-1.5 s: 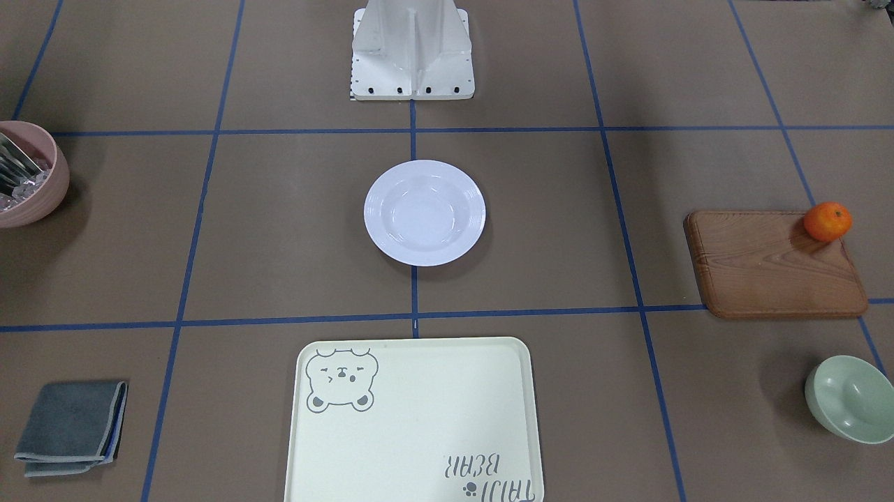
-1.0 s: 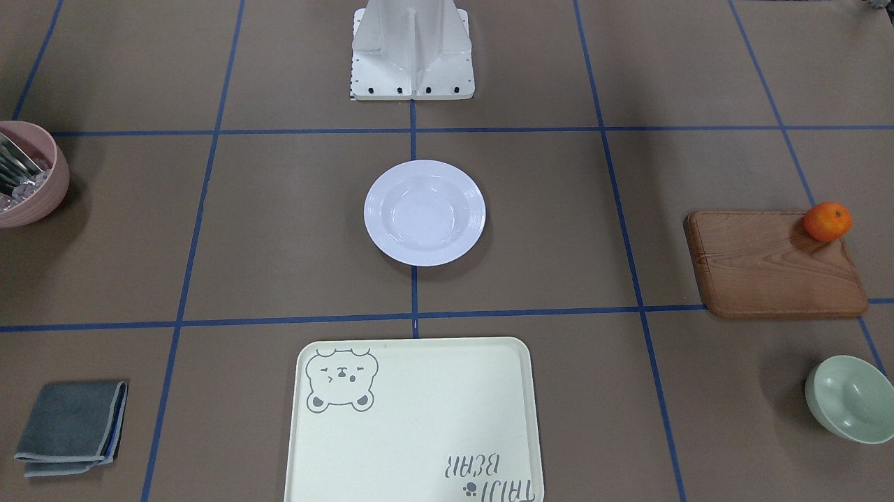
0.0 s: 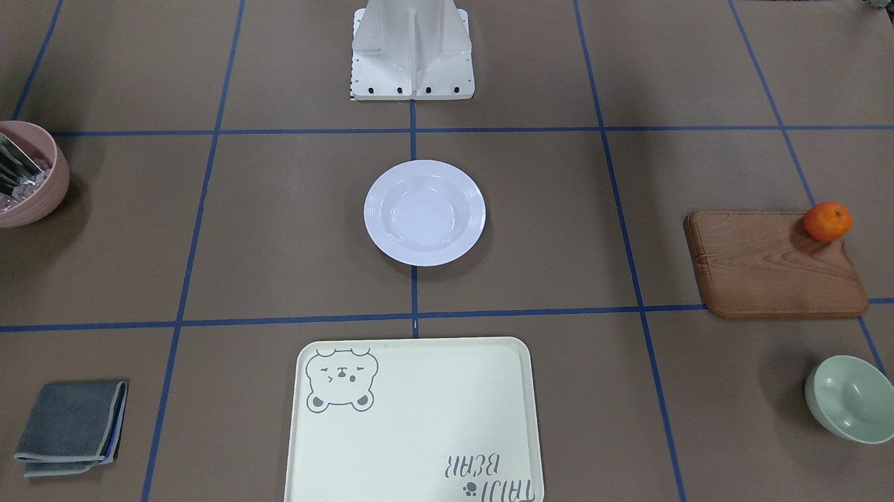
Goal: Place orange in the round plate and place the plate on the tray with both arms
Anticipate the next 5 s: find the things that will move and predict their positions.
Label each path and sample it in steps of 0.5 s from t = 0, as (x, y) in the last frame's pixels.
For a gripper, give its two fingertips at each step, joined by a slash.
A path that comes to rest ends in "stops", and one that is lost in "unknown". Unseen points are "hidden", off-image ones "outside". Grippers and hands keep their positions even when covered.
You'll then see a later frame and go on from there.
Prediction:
orange: (827, 222) (827, 222) (827, 222) (827, 222) (827, 222) (827, 222) (827, 222) (827, 222) (827, 222) (811, 224) (726, 234)
robot's left gripper: outside outside outside outside outside outside/(850, 193) (880, 211)/(832, 198) (868, 222)/(820, 209) (854, 228)/(807, 215) (845, 231)/(806, 220) (822, 237)/(785, 222)
robot's right gripper: outside outside outside outside outside (59, 217)/(2, 226) (83, 217)/(26, 226) stops

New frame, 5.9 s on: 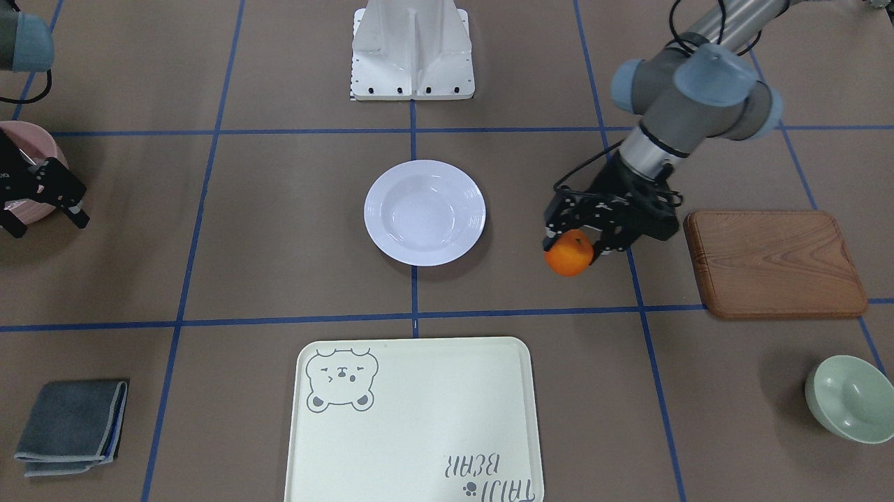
orange: (568, 252) (507, 233) (445, 213) (414, 207) stops
robot's left gripper: (588, 261)/(550, 248) (479, 232)/(439, 225) (439, 207)/(403, 202) (438, 211)/(394, 206) (467, 211)/(417, 204) (607, 231)/(548, 220) (846, 235)/(779, 220) outside outside outside outside
robot's right gripper: (90, 218)/(34, 227) (98, 218)/(42, 228) (101, 218)/(45, 228) (104, 218)/(48, 229) (125, 219)/(70, 230) (204, 217)/(154, 229) (308, 198)/(267, 206) (354, 176)/(318, 182) (381, 144)/(352, 149) (396, 151)/(370, 153) (399, 173)/(376, 173)

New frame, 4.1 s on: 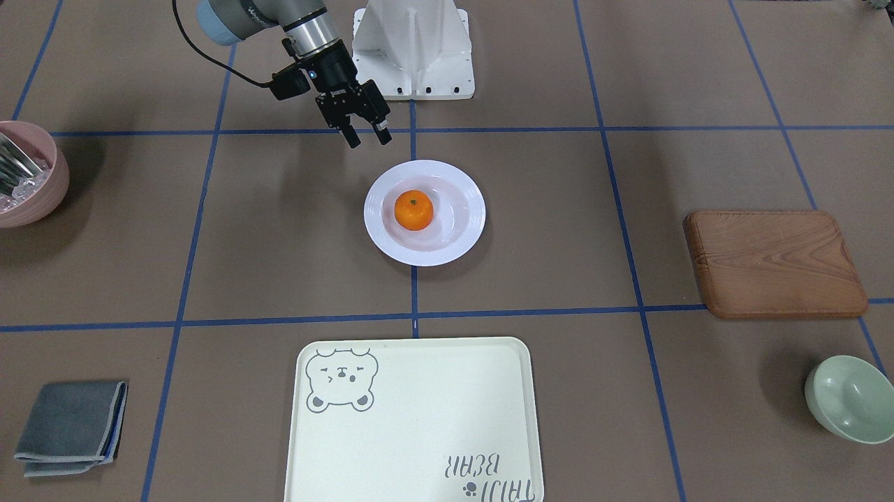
orange: (413, 211) (413, 211) (414, 211) (415, 211) (416, 211) (426, 217) (441, 228) (457, 239) (456, 295) (441, 387) (432, 445)
white round plate: (425, 212) (425, 212) (425, 212) (426, 212) (427, 212) (431, 215) (437, 221) (443, 226) (440, 278) (430, 366) (423, 423)
robot's right gripper: (388, 141)/(360, 145) (395, 157)/(371, 158) (399, 177)/(377, 177) (398, 185)/(379, 185) (401, 189)/(384, 188) (396, 192)/(389, 191) (397, 186)/(395, 186) (401, 185)/(400, 186) (396, 237)/(396, 237) (399, 337)/(398, 337) (396, 368)/(396, 366)

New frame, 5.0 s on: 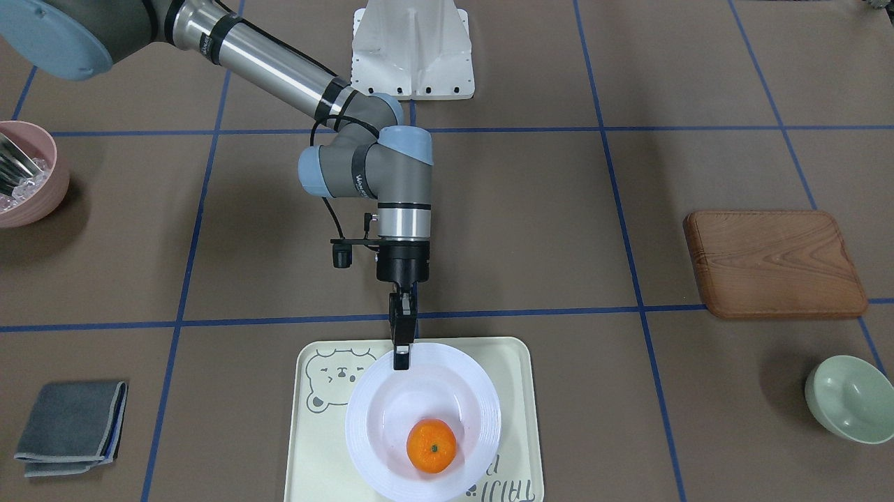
robot's right gripper: (397, 367)/(396, 366) (404, 353)/(400, 346) (398, 300)/(362, 291) (351, 275)/(298, 267) (207, 269)/(139, 274) outside outside outside outside stops

